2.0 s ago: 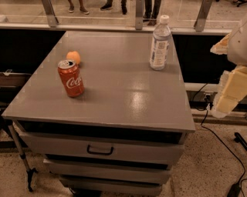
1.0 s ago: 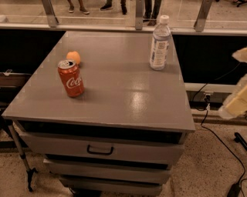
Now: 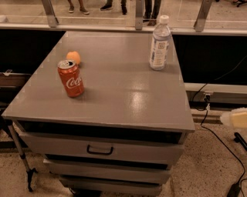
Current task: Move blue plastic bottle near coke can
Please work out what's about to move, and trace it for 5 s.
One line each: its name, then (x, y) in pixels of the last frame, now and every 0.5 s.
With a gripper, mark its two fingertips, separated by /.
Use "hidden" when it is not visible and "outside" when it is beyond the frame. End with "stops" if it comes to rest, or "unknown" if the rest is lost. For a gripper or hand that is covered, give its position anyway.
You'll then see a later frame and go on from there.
robot gripper with yellow fingers: (222, 118)/(245, 84) (211, 111)/(245, 82) (208, 107)/(245, 81) (204, 104)/(245, 79) (191, 97)/(245, 74) (178, 91)/(231, 69) (167, 82)/(218, 62) (154, 73)/(202, 55) (142, 65)/(187, 48) (142, 62)/(185, 45) (143, 58)/(183, 42)

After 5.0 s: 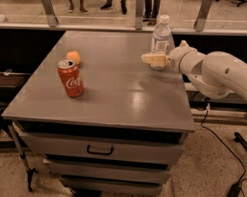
clear blue plastic bottle: (160, 45) (161, 44) (165, 41) (168, 38) (172, 35) (168, 47) (165, 59) (151, 67) (138, 74) (126, 79) (118, 78)
robot gripper with yellow fingers: (143, 58)/(183, 42) (146, 53)/(180, 39) (152, 47)/(170, 39) (156, 44)/(172, 37) (160, 42)/(174, 35) (157, 56)/(170, 47) (153, 70)/(167, 59) (139, 79)/(154, 66) (125, 87)/(141, 73) (113, 92)/(130, 77) (106, 91)/(122, 76)

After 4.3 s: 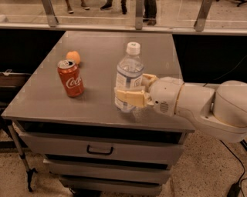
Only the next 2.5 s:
clear blue plastic bottle: (129, 79) (121, 78) (112, 77) (105, 72) (101, 61) (94, 65)
robot gripper with yellow fingers: (116, 92)/(133, 77) (108, 91)/(125, 76) (100, 90)/(117, 75) (94, 85)/(110, 69) (90, 75)/(106, 58) (84, 79)/(99, 62)

